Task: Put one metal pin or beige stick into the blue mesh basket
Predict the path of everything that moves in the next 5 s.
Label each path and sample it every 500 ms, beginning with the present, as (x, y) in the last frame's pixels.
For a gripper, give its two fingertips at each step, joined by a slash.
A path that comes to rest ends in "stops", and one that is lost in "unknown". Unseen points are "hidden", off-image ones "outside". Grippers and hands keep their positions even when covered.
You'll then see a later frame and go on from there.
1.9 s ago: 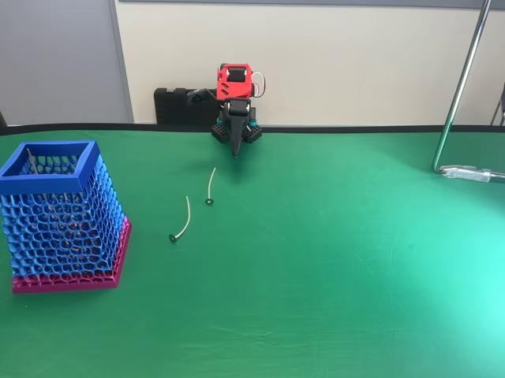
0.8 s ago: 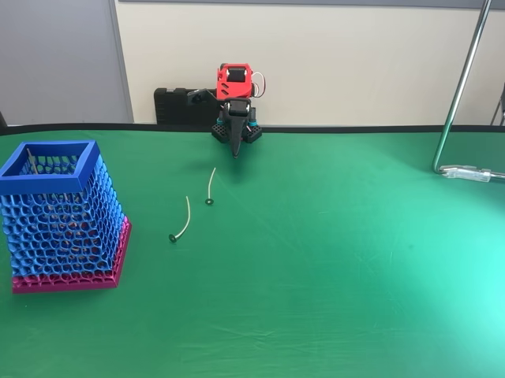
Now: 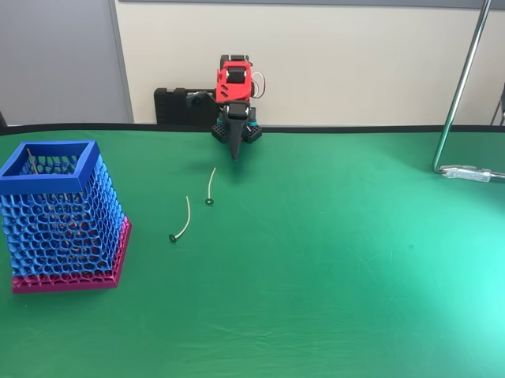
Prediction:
gripper: (234, 161)/(234, 161) (230, 158)/(230, 158) (229, 156)/(229, 156) (220, 165)/(220, 165) (210, 175)/(208, 179) (210, 180)/(207, 186) (216, 190)/(213, 199) (215, 196)/(212, 205) (209, 198)/(206, 206) (210, 198)/(209, 202) (211, 199)/(209, 203)

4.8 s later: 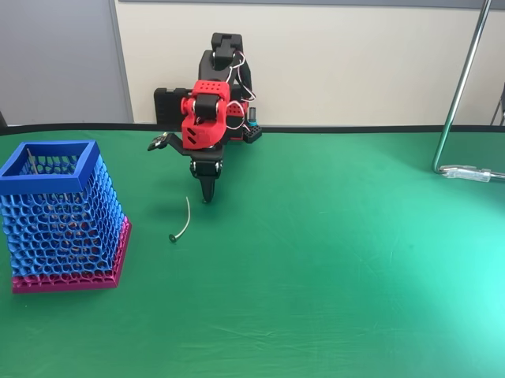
beige stick with round metal base: (208, 187) (208, 186) (208, 186) (208, 185) (208, 184) (204, 165) (173, 134) (124, 107) (90, 116) (55, 125) (37, 135)
gripper: (210, 199)/(209, 203) (209, 199)/(208, 203) (208, 200)/(206, 203) (205, 200)/(204, 202) (205, 200)/(205, 201) (205, 175)/(205, 175) (169, 128)/(169, 128) (126, 58)/(126, 58) (89, 9)/(89, 9) (48, 69)/(48, 69) (34, 112)/(34, 112)

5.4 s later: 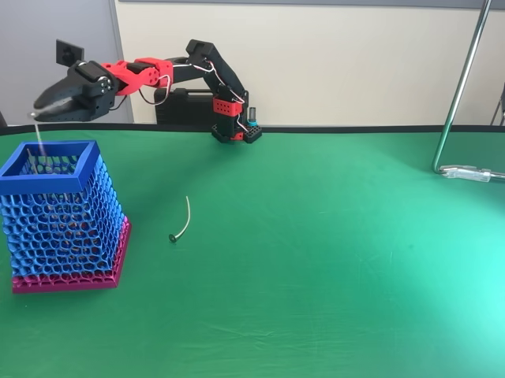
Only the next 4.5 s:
beige stick with round metal base: (41, 146) (63, 219) stops
gripper: (30, 114)/(29, 105) (32, 112)/(30, 86) (110, 99)/(110, 99) (209, 136)/(209, 136) (240, 141)/(240, 141) (240, 155)/(240, 155) (239, 157)/(239, 157) stops

